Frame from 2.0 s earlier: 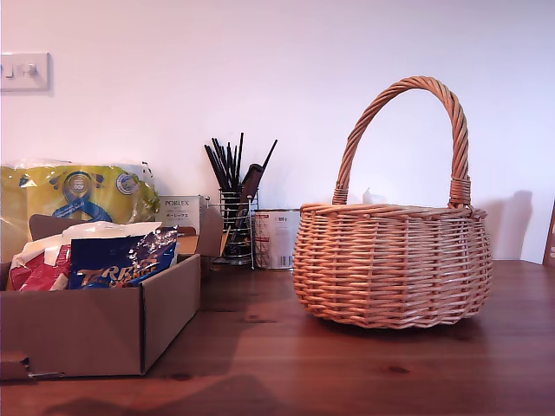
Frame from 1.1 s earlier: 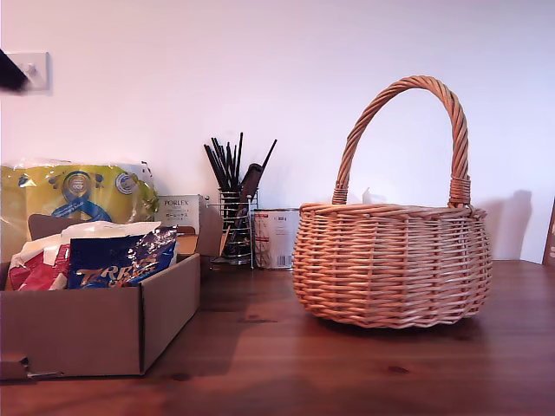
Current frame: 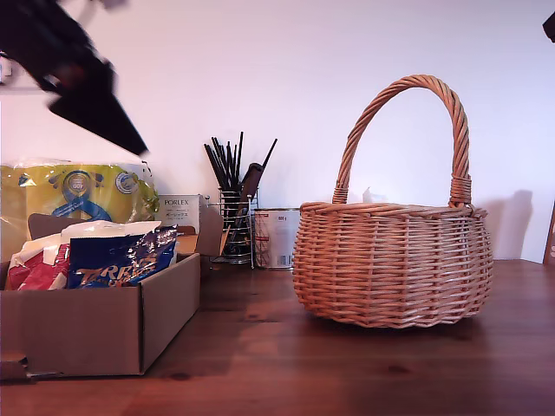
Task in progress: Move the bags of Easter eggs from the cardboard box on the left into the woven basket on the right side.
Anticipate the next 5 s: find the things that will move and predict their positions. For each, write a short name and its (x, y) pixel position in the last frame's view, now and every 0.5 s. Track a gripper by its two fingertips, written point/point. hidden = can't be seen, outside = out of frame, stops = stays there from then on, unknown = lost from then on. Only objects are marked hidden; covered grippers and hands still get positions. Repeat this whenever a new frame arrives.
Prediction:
blue Terry's chocolate egg bag: (119, 285) (119, 285) (119, 283) (119, 283) (121, 289) (123, 275) (133, 232) (180, 183) (283, 126) (361, 139) (362, 206)
left gripper: (141, 155)/(147, 151) (141, 245)/(150, 236) (120, 264)/(129, 243) (127, 263)/(133, 242) (124, 302)/(133, 277) (128, 285)/(134, 275) (139, 234)/(143, 225) (185, 179)/(187, 174) (285, 121)/(280, 118) (359, 135)/(352, 135) (367, 194)/(355, 195)

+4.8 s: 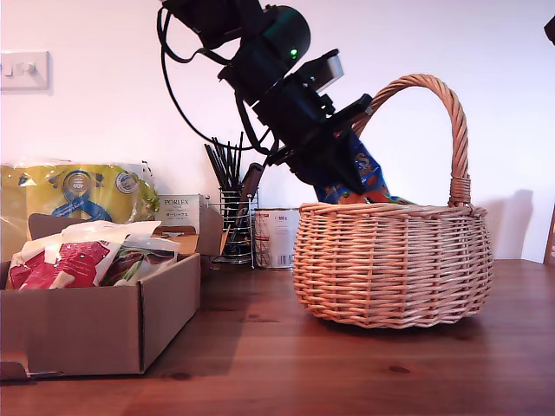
blue Terry's chocolate egg bag: (362, 196) (362, 222) (361, 243) (361, 247) (360, 251) stops
red and white chocolate egg bag: (62, 277) (62, 277) (62, 277) (62, 277) (62, 277) (62, 277) (62, 277) (62, 277) (60, 277) (51, 276) (41, 274)
left gripper: (362, 192)/(356, 192) (373, 197)/(354, 200) (363, 190)/(337, 195) (275, 141)/(260, 142) (186, 92)/(184, 90) (115, 119)/(119, 113) (84, 202)/(92, 178) (86, 235)/(94, 207) (59, 274)/(71, 244) (46, 289)/(57, 266) (39, 298)/(46, 283)

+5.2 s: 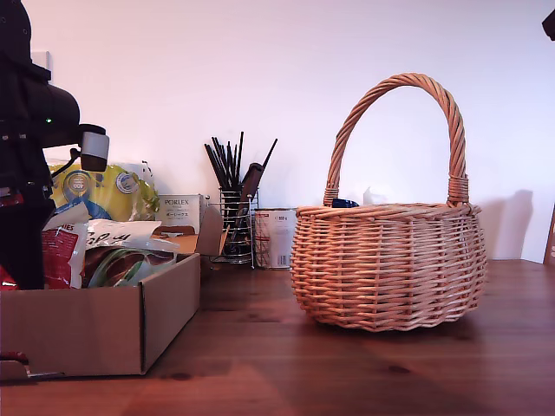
red and white chocolate egg bag: (37, 274) (78, 229) (178, 134) (331, 120) (371, 169) (393, 172) (412, 185) (404, 207) (404, 236) stops
left gripper: (36, 302)/(42, 290) (83, 244)/(86, 237) (197, 122)/(192, 119) (343, 106)/(336, 107) (377, 160)/(370, 161) (396, 161)/(388, 163) (420, 174)/(402, 181) (419, 175)/(378, 193) (398, 184)/(370, 194) (379, 183)/(370, 187) (338, 155)/(333, 157)

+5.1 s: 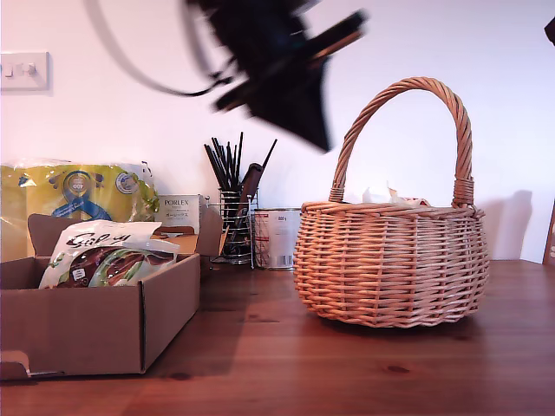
white and green Galaxy egg bag: (108, 273) (108, 273) (108, 273) (108, 273) (108, 273) (107, 273) (110, 276) (126, 280) (131, 274) (181, 201) (263, 106)
open cardboard box: (95, 301) (95, 301) (95, 301) (95, 301) (95, 301) (95, 301) (100, 304) (110, 311) stops
left gripper: (330, 149)/(325, 152) (150, 164)/(154, 159) (92, 159)/(100, 153) (93, 156)/(101, 151) (116, 232)/(122, 226) (116, 263)/(122, 251) (122, 297)/(127, 281) (140, 304)/(143, 294) (139, 300)/(144, 291) (193, 219)/(195, 212) (282, 112)/(278, 108)
right gripper: (545, 29)/(553, 44) (519, 22)/(528, 40) (493, 26)/(502, 44) outside (529, 0)/(532, 3) (526, 0)/(532, 9) (522, 2)/(530, 17) (517, 13)/(527, 29) (511, 30)/(522, 46) stops

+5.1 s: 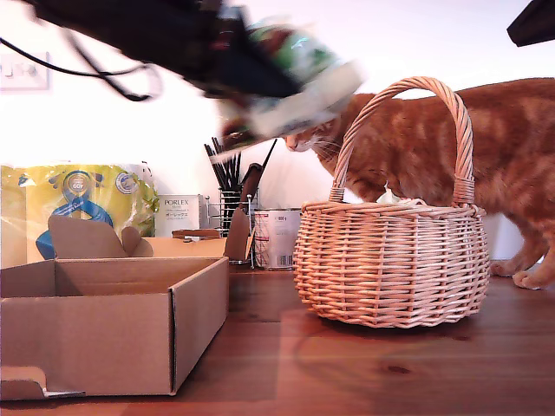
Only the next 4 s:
white and green Galaxy egg bag: (279, 88) (338, 127) (393, 171) (391, 185) (382, 190) (379, 192) stops
left gripper: (299, 91)/(295, 88) (355, 130)/(345, 133) (410, 180)/(395, 190) (417, 182)/(385, 193) (404, 147)/(368, 151) (314, 140)/(295, 138) (208, 143)/(208, 138) (59, 60)/(63, 52) outside
right gripper: (507, 29)/(518, 46) (507, 29)/(517, 46) (506, 29)/(517, 45) (506, 28)/(516, 44) (504, 26)/(515, 41) (518, 20)/(527, 34) (536, 13)/(544, 26) outside outside

